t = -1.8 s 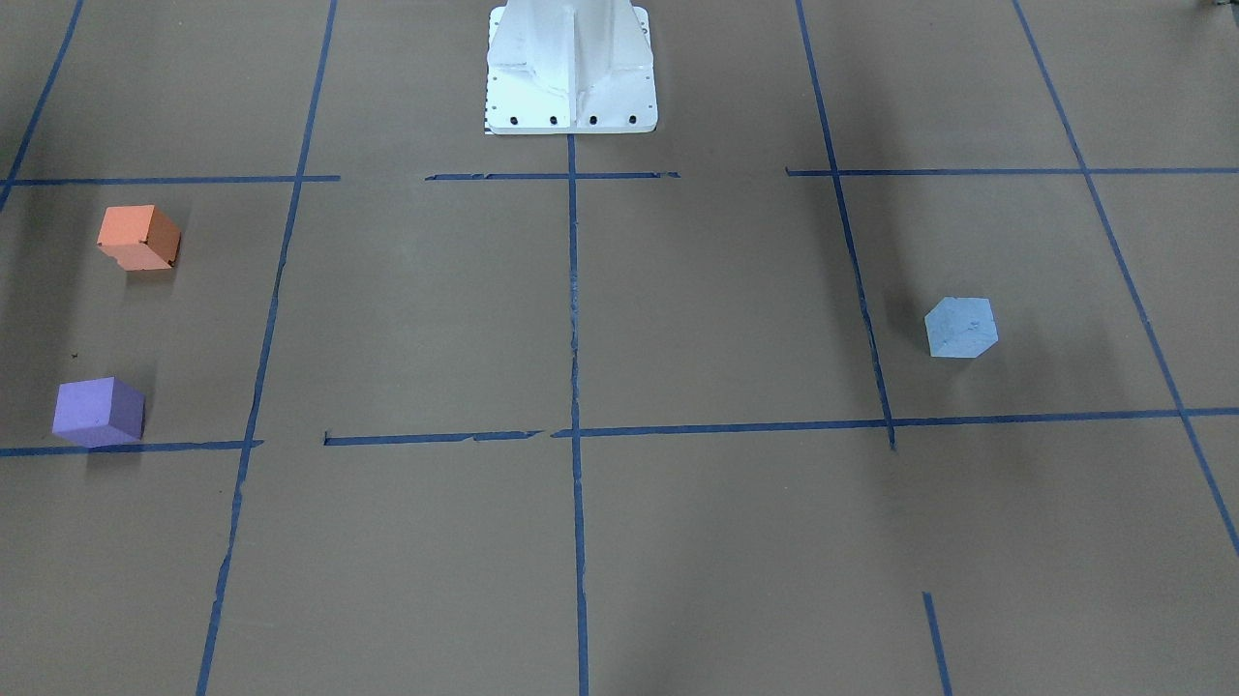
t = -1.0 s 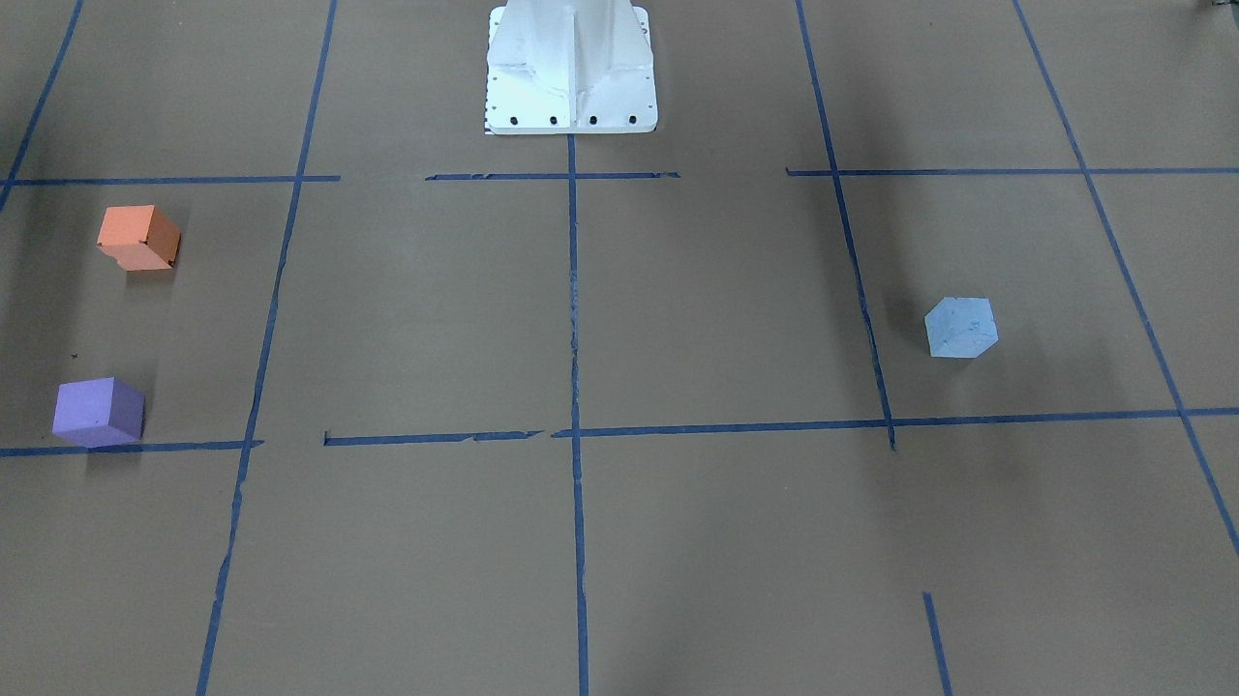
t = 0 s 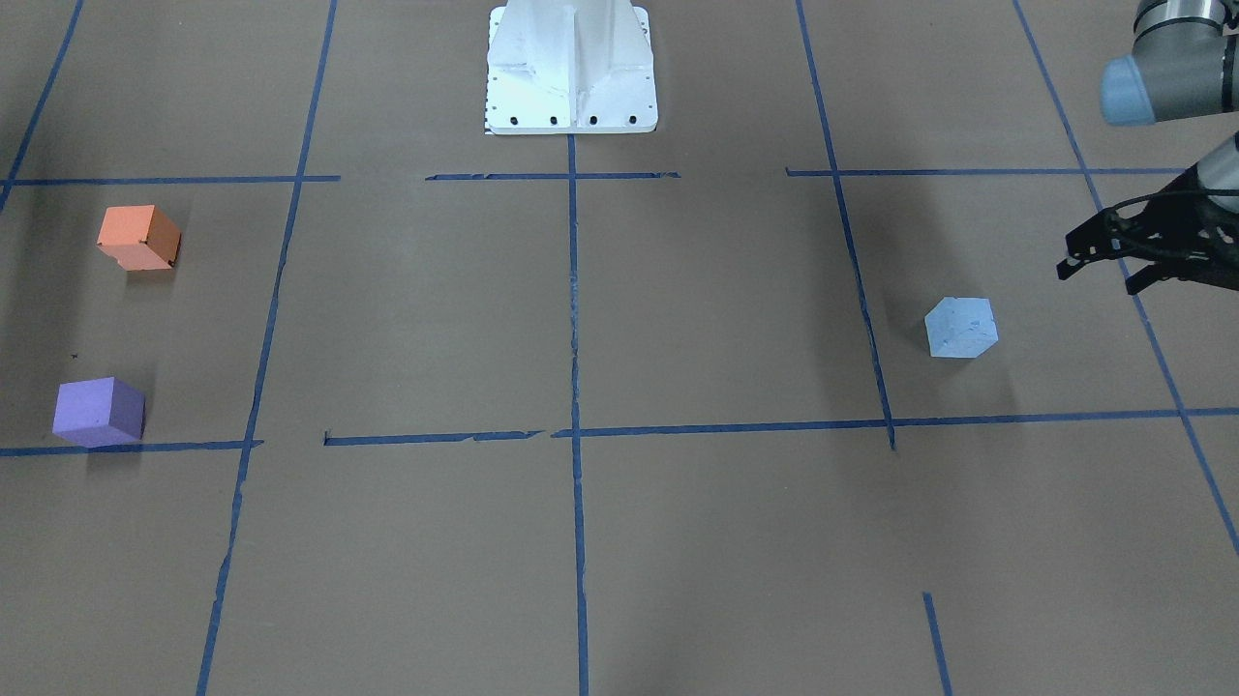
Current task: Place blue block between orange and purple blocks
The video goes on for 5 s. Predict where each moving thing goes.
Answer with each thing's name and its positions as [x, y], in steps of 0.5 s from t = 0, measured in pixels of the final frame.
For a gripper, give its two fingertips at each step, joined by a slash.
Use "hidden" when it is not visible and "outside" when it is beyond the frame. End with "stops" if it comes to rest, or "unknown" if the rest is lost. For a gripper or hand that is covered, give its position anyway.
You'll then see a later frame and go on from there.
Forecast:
light blue block: [960, 327] [960, 327] [958, 328] [955, 330] [809, 323] [666, 317] [597, 314] [583, 313] stops
robot's left gripper: [1084, 296]/[1022, 284] [1007, 313]/[946, 309] [993, 324]/[931, 322] [961, 333]/[920, 331] [818, 327]/[777, 326] [643, 316]/[602, 318] [611, 308]/[563, 312] [683, 316]/[613, 323] [900, 302]/[823, 301] [1056, 271]/[974, 265] [1075, 263]/[993, 258]
robot's right gripper: outside outside outside outside outside outside outside outside [8, 273]/outside [245, 285]/[161, 302] [493, 276]/[418, 285]

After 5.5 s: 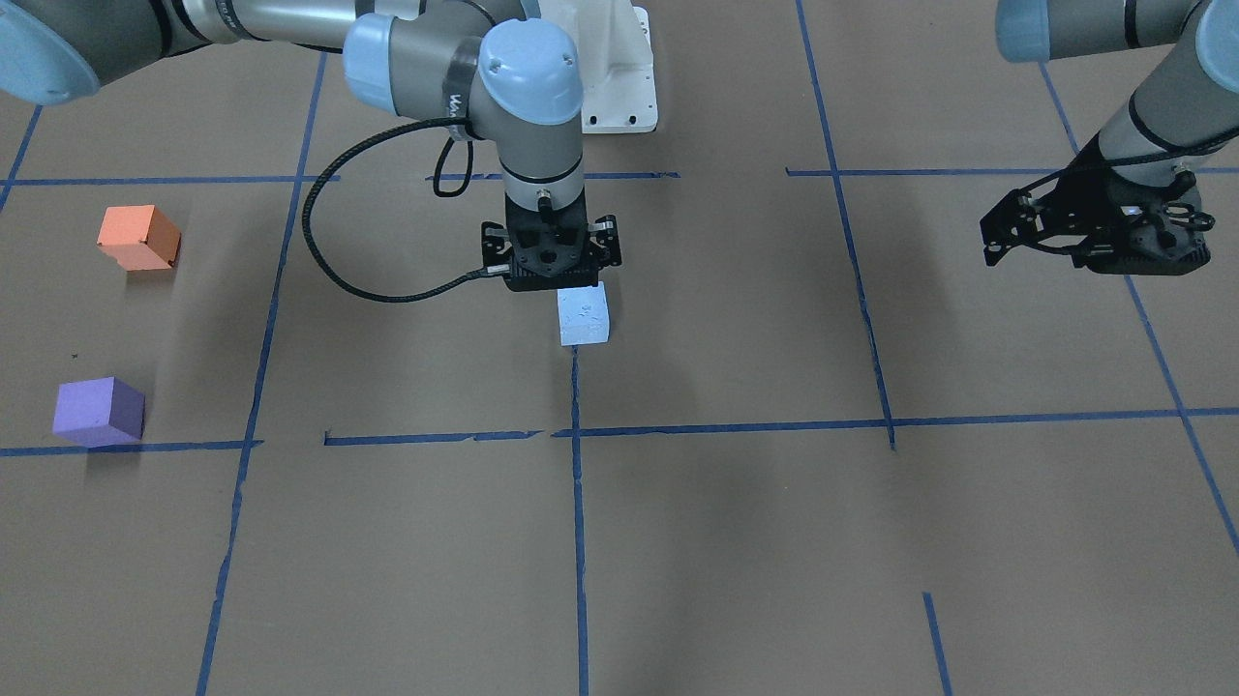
light blue block: [583, 313] [575, 316] [567, 319] [558, 323] [429, 322] [286, 322] [143, 321] [112, 321] stops
robot's left gripper: [1072, 261]/[991, 259] [1070, 261]/[990, 259] [1070, 261]/[990, 259] [1070, 261]/[990, 259] [1068, 260]/[988, 259] [1065, 259]/[985, 259] [1064, 260]/[984, 259] [1068, 260]/[987, 258] [1225, 248]/[1139, 236] outside outside
robot's right gripper: [602, 280]/[532, 284] [626, 303]/[560, 308] [619, 310]/[558, 314] [559, 325]/[516, 326] [371, 344]/[324, 348] [192, 329]/[144, 333] [147, 308]/[95, 311] [125, 301]/[49, 307] outside outside outside

